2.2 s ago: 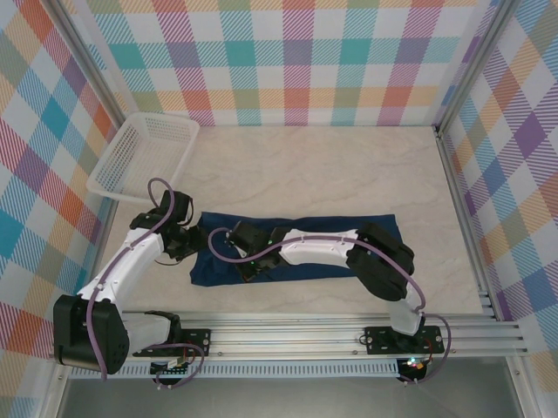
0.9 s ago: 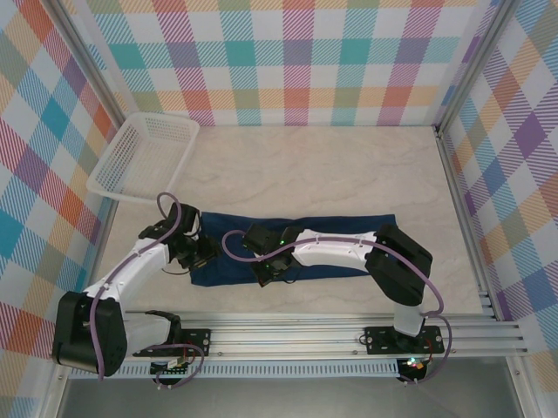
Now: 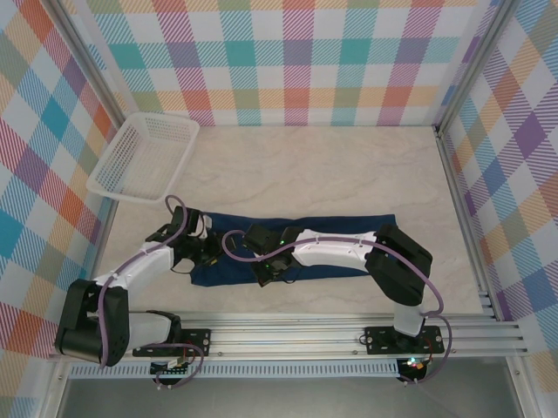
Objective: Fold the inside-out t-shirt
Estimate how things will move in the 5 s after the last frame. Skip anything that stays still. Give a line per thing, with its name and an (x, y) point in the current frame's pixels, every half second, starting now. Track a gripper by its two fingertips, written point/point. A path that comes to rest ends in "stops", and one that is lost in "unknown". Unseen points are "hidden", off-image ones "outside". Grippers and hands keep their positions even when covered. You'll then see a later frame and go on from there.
robot's left gripper: (222, 256)/(233, 248) (221, 265)/(226, 262) (204, 272)/(217, 264) (212, 255)/(226, 246) (210, 265)/(224, 257) (193, 248)/(215, 237) (191, 241)/(214, 227) (195, 246)/(219, 234) (199, 246)/(222, 240) (212, 247)/(228, 244) (225, 242)/(225, 242)
robot's right gripper: (262, 274)/(263, 274) (262, 274)/(262, 274) (258, 278)/(265, 274) (247, 255)/(255, 252) (250, 270)/(256, 269) (255, 238)/(263, 238) (258, 243)/(266, 242) (258, 239)/(266, 238) (265, 237)/(273, 236) (267, 235)/(275, 234) (270, 233)/(278, 233)

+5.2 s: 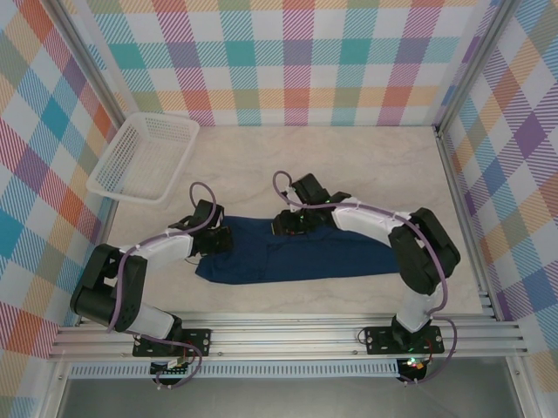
navy blue t-shirt: (303, 249) (272, 242) (278, 241) (298, 243) (307, 244) (312, 245) (315, 245) (314, 245) (315, 244) (318, 243) (322, 242)
robot's left gripper: (226, 243)/(227, 243) (187, 220)/(187, 220) (228, 215)/(228, 215) (285, 217)/(285, 217) (305, 223)/(305, 223) (320, 225)/(320, 225) (342, 237)/(354, 236) (332, 228)/(346, 229) (257, 231)/(272, 229) (257, 238)/(271, 236) (257, 241)/(271, 240)
robot's right gripper: (275, 230)/(284, 229) (319, 215)/(329, 216) (335, 222)/(345, 223) (343, 231)/(353, 233) (345, 239)/(353, 243) (345, 237)/(353, 241) (364, 234)/(373, 240) (374, 228)/(384, 233) (314, 247)/(335, 243) (332, 245)/(349, 243) (356, 247)/(373, 250)

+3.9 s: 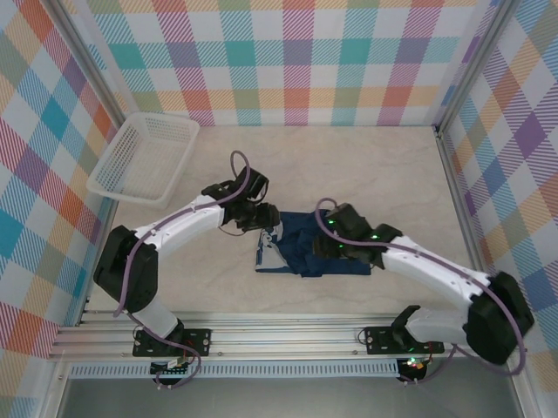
navy blue t-shirt: (314, 245) (318, 243) (321, 242) (325, 240) (325, 240) (327, 240) (328, 240) (328, 241) (328, 242) (329, 242) (324, 243)
robot's left gripper: (260, 224)/(275, 222) (257, 237)/(272, 235) (256, 241)/(271, 239) (260, 245)/(275, 245) (276, 253)/(290, 254) (295, 260)/(307, 263) (295, 266)/(307, 271) (296, 268)/(308, 274) (297, 271)/(308, 278) (297, 250)/(312, 260) (288, 241)/(303, 246)
robot's right gripper: (320, 246)/(340, 244) (322, 247)/(342, 243) (357, 249)/(373, 252) (333, 242)/(356, 242) (339, 237)/(348, 236) (364, 247)/(367, 248) (362, 242)/(377, 248) (365, 239)/(369, 240) (377, 251)/(386, 256) (368, 240)/(380, 246) (354, 244)/(366, 249)

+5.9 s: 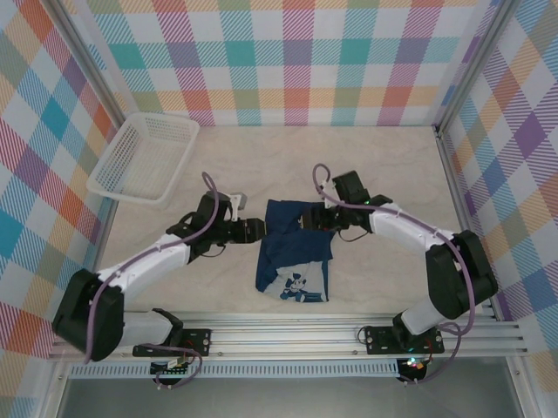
navy blue t-shirt: (295, 250) (295, 250) (295, 250) (290, 237) (291, 236) (292, 236) stops
robot's left gripper: (248, 229)/(265, 229) (259, 229)/(269, 228) (270, 211)/(271, 211) (275, 185)/(276, 185) (256, 180)/(272, 181) (250, 230)/(263, 228) (257, 244)/(268, 240) (258, 246)/(266, 244) (256, 250)/(265, 248) (258, 252)/(264, 251) (255, 246)/(255, 246)
robot's right gripper: (303, 224)/(314, 224) (299, 241)/(309, 242) (303, 243)/(315, 244) (316, 231)/(329, 232) (326, 209)/(340, 212) (325, 209)/(329, 211) (326, 207)/(327, 207) (325, 207)/(326, 207) (325, 202)/(326, 202) (326, 201)/(326, 201) (330, 196)/(330, 196)

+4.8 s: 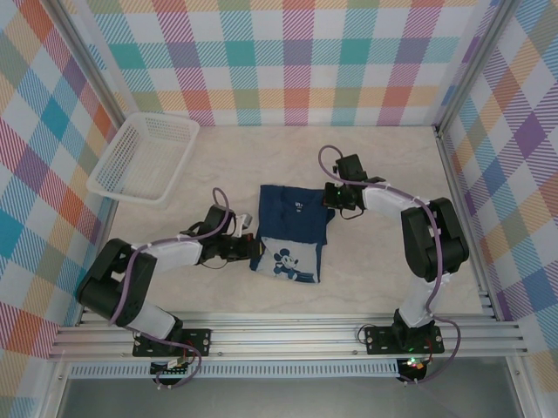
robot's left gripper: (260, 250)/(260, 250) (251, 252)/(251, 252) (238, 250)/(250, 248) (252, 234)/(264, 232) (253, 236)/(265, 233) (253, 238)/(265, 236) (253, 240)/(265, 238) (254, 240)/(266, 238) (269, 239)/(280, 238) (273, 260)/(286, 261) (249, 211)/(267, 207)
robot's right gripper: (327, 199)/(327, 199) (328, 200)/(328, 200) (320, 193)/(331, 194) (317, 213)/(330, 217) (308, 214)/(318, 217) (305, 210)/(306, 211) (316, 215)/(319, 216) (322, 214)/(328, 216) (313, 230)/(318, 231) (321, 236)/(327, 237) (313, 193)/(329, 195)

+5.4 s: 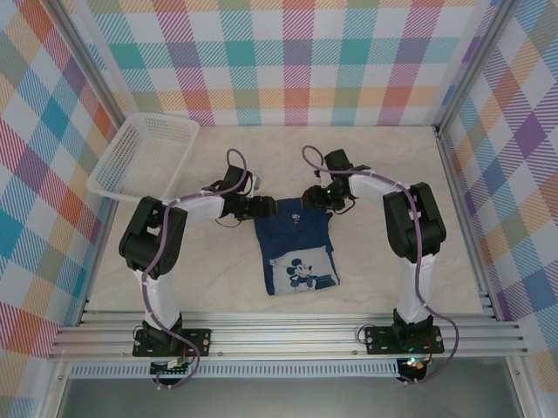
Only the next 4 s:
navy blue t-shirt: (296, 245) (297, 241) (298, 238) (289, 156) (297, 201) (304, 213) (307, 211) stops
robot's left gripper: (257, 214)/(274, 211) (264, 213)/(271, 212) (273, 204)/(274, 204) (268, 126)/(269, 126) (271, 200)/(272, 200) (279, 201)/(279, 201) (269, 198)/(278, 197) (267, 196)/(281, 195) (270, 213)/(285, 212)
robot's right gripper: (305, 206)/(321, 207) (303, 210)/(310, 211) (305, 200)/(306, 200) (303, 126)/(304, 125) (313, 194)/(314, 194) (320, 194)/(322, 194) (321, 184)/(330, 185) (314, 187)/(325, 188) (320, 197)/(331, 198)

